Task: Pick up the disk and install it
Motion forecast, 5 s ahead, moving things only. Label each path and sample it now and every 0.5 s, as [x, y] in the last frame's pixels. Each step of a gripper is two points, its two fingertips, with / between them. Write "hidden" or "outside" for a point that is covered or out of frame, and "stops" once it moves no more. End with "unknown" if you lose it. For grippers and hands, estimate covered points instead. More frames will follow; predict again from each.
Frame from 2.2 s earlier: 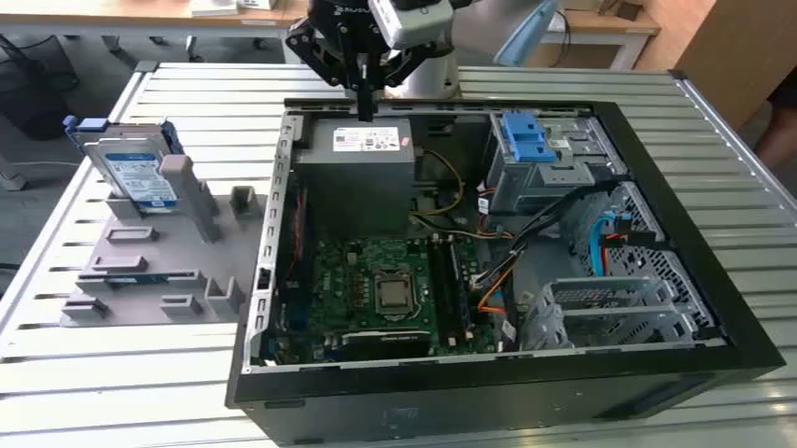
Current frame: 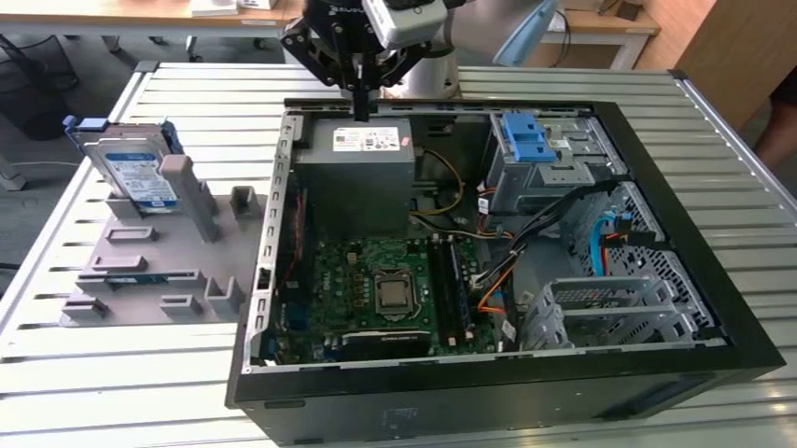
gripper: [365, 120]/[365, 120] [364, 120]/[364, 120] [363, 120]/[362, 120] [362, 120]/[361, 120] [361, 120]/[360, 120] [360, 120]/[359, 120] [358, 120]/[357, 120] [354, 120]/[353, 120] [349, 120]/[348, 120] [344, 120]/[343, 120] [340, 121]/[340, 121]

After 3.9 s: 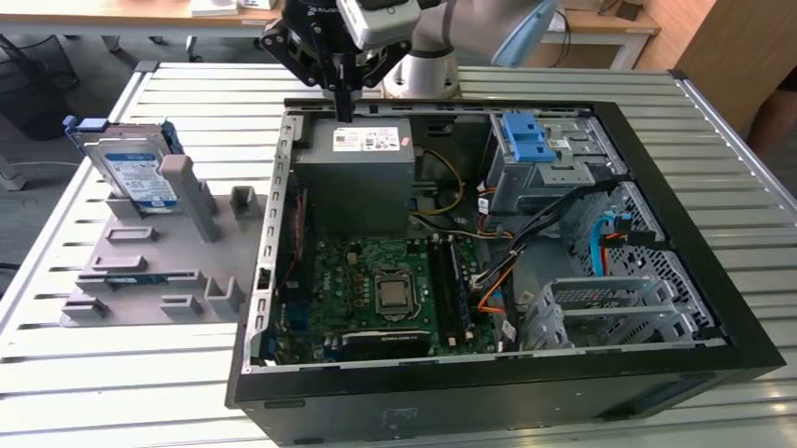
gripper: [350, 120]/[349, 120] [345, 120]/[344, 120] [341, 121]/[340, 121] [338, 121]/[337, 121] [335, 121]/[334, 121] [332, 121]/[332, 121] [330, 121]/[330, 121] [328, 121]/[327, 121] stops

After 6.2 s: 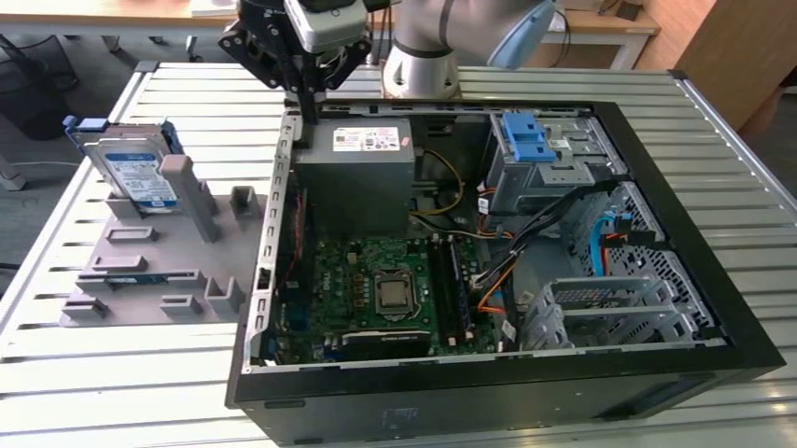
gripper: [316, 122]/[315, 122] [313, 123]/[313, 123] [311, 123]/[310, 123] [309, 123]/[308, 123] [307, 123]/[306, 123] [304, 123]/[304, 123] [302, 123]/[302, 123] [300, 124]/[299, 124] [298, 124]/[297, 124] stops

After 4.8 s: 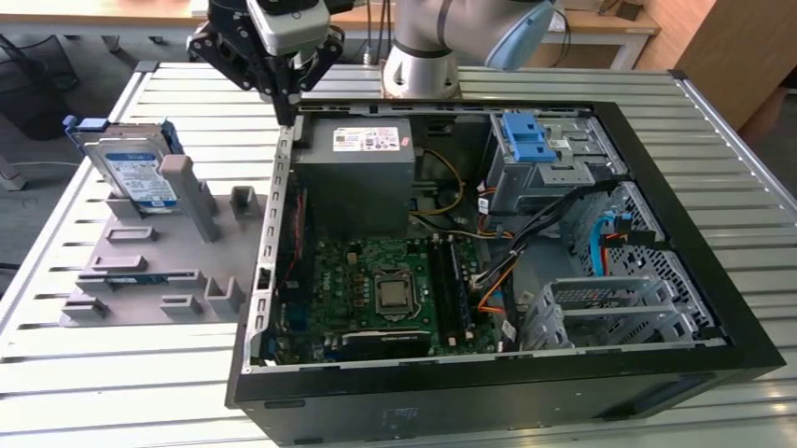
gripper: [293, 124]/[292, 124] [290, 124]/[290, 124] [288, 125]/[287, 125] [286, 125]/[285, 125] [284, 125]/[284, 125] [282, 125]/[282, 125] [280, 125]/[279, 125] [278, 126]/[277, 126] stops

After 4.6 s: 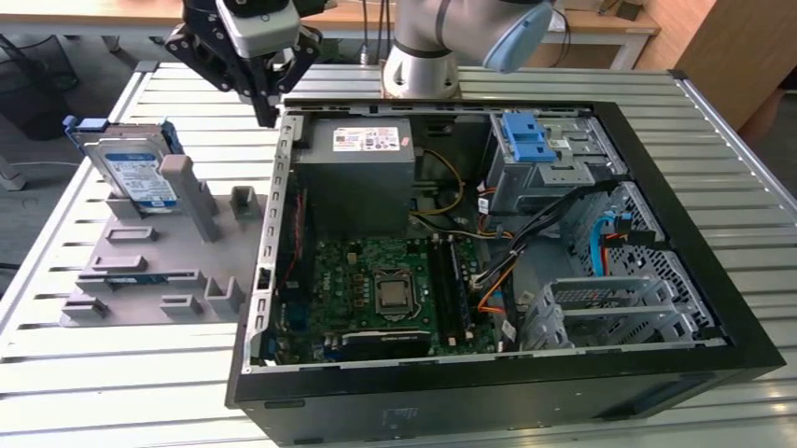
gripper: [274, 126]/[273, 126] [272, 126]/[271, 126] [270, 126]/[269, 126] [268, 127]/[267, 127] [266, 127]/[265, 127] [264, 127]/[263, 127] [261, 127]/[261, 127] [259, 127]/[259, 127] stops

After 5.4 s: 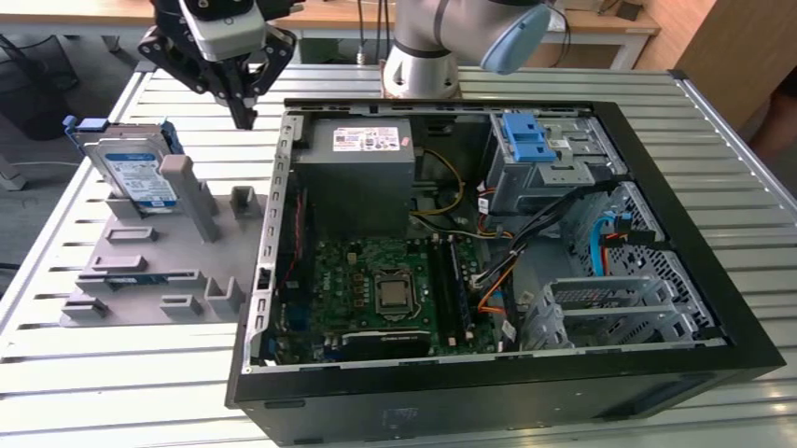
gripper: [252, 128]/[251, 128] [250, 128]/[249, 128] [247, 129]/[247, 129] [245, 129]/[245, 129] [243, 129]/[242, 129] [241, 130]/[240, 130] [239, 130]/[238, 130] [236, 130]/[236, 130] [234, 130]/[234, 130] stops

